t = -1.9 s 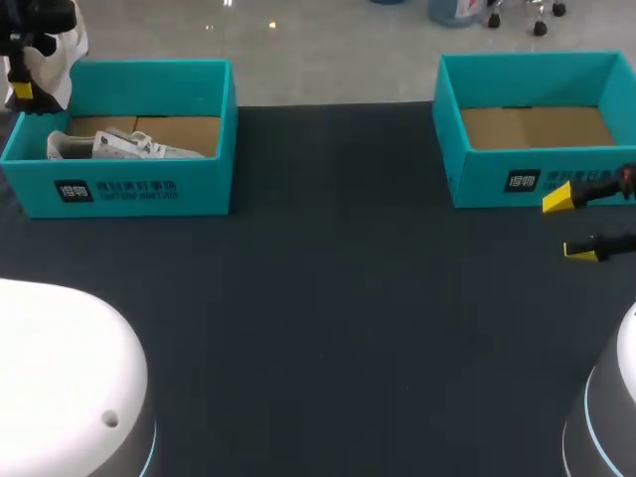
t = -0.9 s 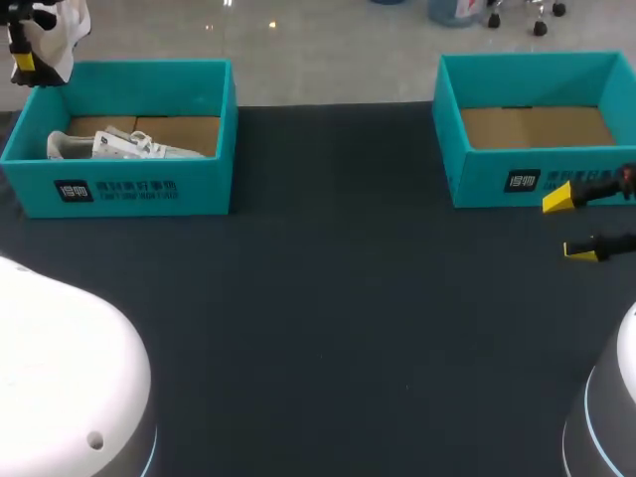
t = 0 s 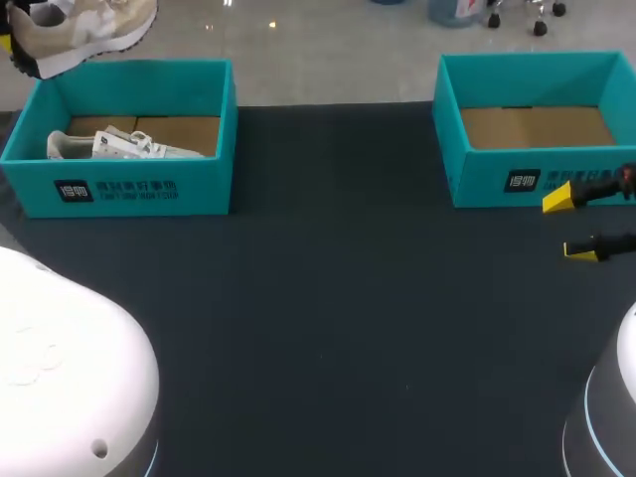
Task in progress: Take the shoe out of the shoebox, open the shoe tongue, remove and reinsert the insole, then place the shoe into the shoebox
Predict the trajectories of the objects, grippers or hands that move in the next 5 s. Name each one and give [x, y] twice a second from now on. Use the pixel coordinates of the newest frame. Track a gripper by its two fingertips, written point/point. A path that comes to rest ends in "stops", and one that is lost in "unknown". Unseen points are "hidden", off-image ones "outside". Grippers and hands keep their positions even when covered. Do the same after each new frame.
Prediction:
beige sneaker: [82, 30] [97, 41] [103, 50] [107, 62] [111, 67] [124, 83] [132, 99] [140, 111] [144, 116] stops
robot's left gripper: [14, 46]/[6, 47] [14, 43]/[4, 42] [17, 47]/[8, 44] [22, 51]/[12, 49] [29, 57]/[20, 55] [46, 75]/[38, 73] [58, 91]/[50, 89] [68, 106]/[60, 104] [75, 115]/[68, 113] [91, 110]/[59, 102] [90, 87]/[47, 80]

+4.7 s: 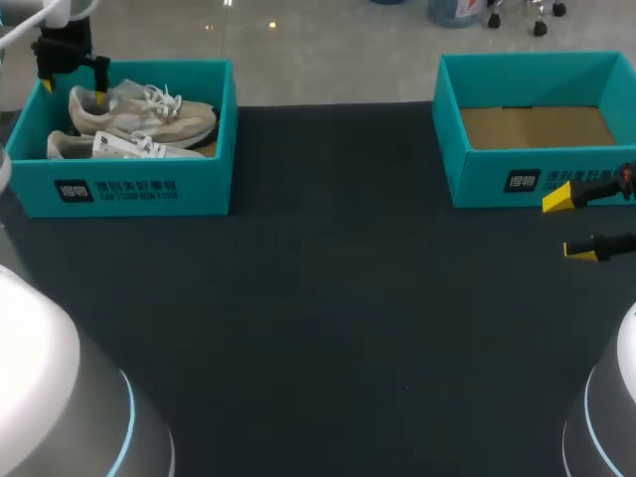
robot's left gripper: [96, 101]/[54, 92] [85, 81]/[41, 74] [84, 81]/[39, 73] [77, 94]/[31, 90] [75, 117]/[28, 113] [68, 129]/[38, 127] [70, 143]/[36, 139] [74, 154]/[40, 150] [76, 162]/[44, 159] [74, 168]/[49, 165] [63, 166]/[55, 165]

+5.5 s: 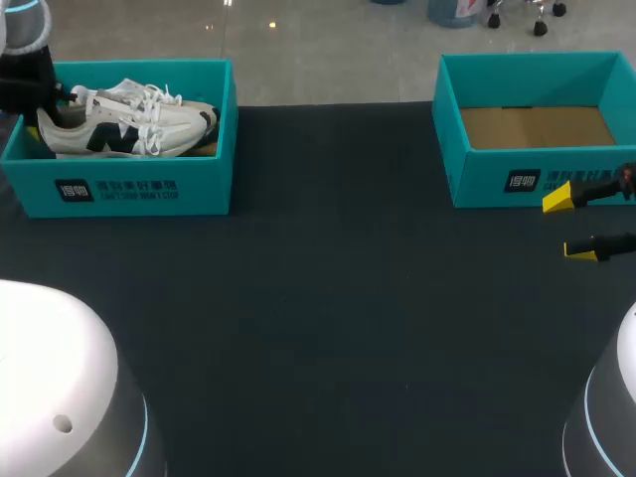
white sneaker with black logo: [125, 128] [104, 90] [113, 94] [122, 97] [131, 100] [164, 120] [207, 161] [250, 191] [286, 213] [304, 235] [323, 258]
robot's left gripper: [50, 140]/[42, 139] [26, 96]/[17, 94] [17, 81]/[8, 79] [25, 94]/[15, 93] [48, 109]/[38, 108] [77, 129]/[67, 128] [117, 165]/[107, 164] [156, 200]/[145, 198] [198, 223]/[188, 221] [216, 226]/[206, 224] [232, 250]/[222, 248]

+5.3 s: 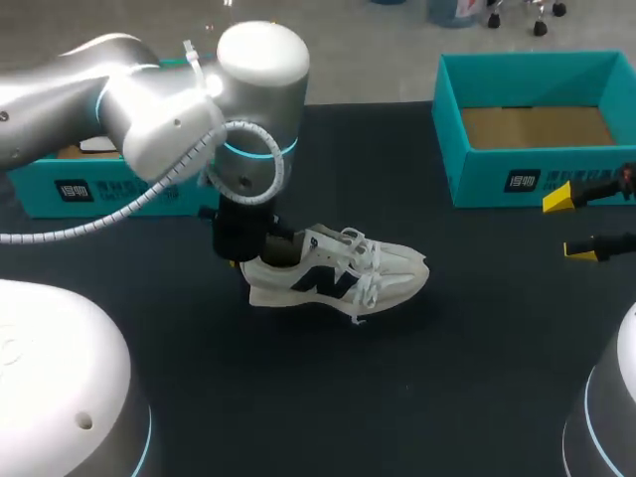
white sneaker with black logo: [334, 271] [336, 286] [337, 290] stops
robot's left gripper: [245, 264]/[236, 261] [251, 280]/[243, 278] [252, 286]/[243, 284] [261, 292]/[236, 286] [281, 272]/[229, 270] [270, 256]/[219, 268] [262, 240]/[214, 263] [251, 241]/[209, 273] [253, 238]/[215, 273] [224, 241]/[203, 283] [213, 246]/[212, 289]

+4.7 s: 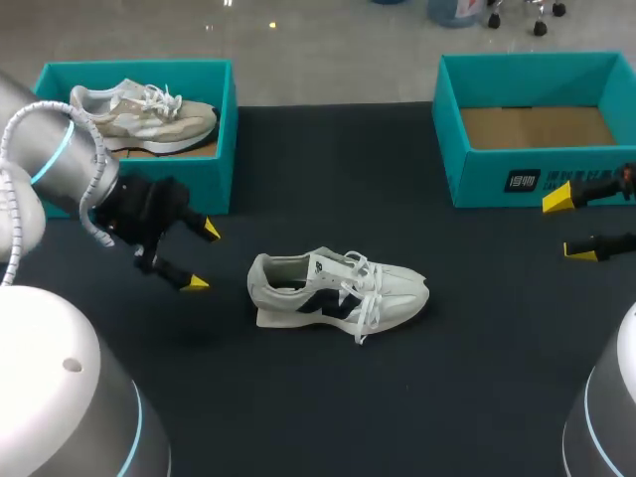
robot's left gripper: [214, 243]/[203, 286] [211, 264]/[208, 305] [203, 265]/[195, 305] [202, 268]/[196, 308] [215, 264]/[211, 304] [239, 269]/[236, 308] [257, 272]/[255, 308] [271, 275]/[268, 312] [276, 275]/[275, 312] [277, 280]/[276, 313] [276, 281]/[275, 313]

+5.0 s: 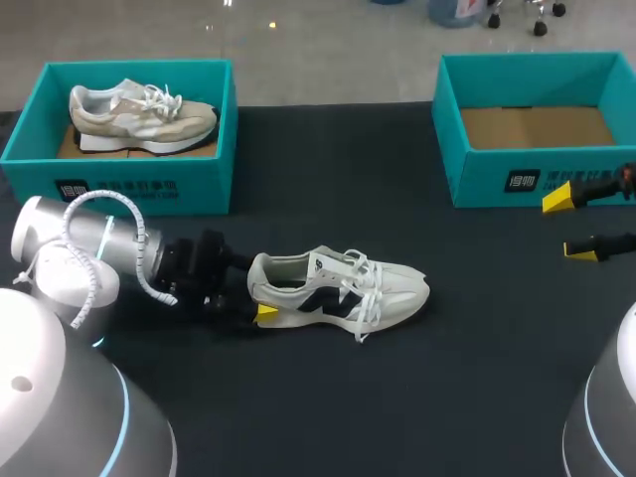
robot's right gripper: [543, 210]/[562, 249] [542, 204]/[562, 240] [465, 192]/[509, 213] [446, 191]/[496, 209] [448, 191]/[499, 209] [398, 241]/[456, 240] [348, 263]/[404, 253] [319, 275]/[375, 264] [317, 274]/[373, 264] [301, 271]/[357, 261] [305, 266]/[359, 256]

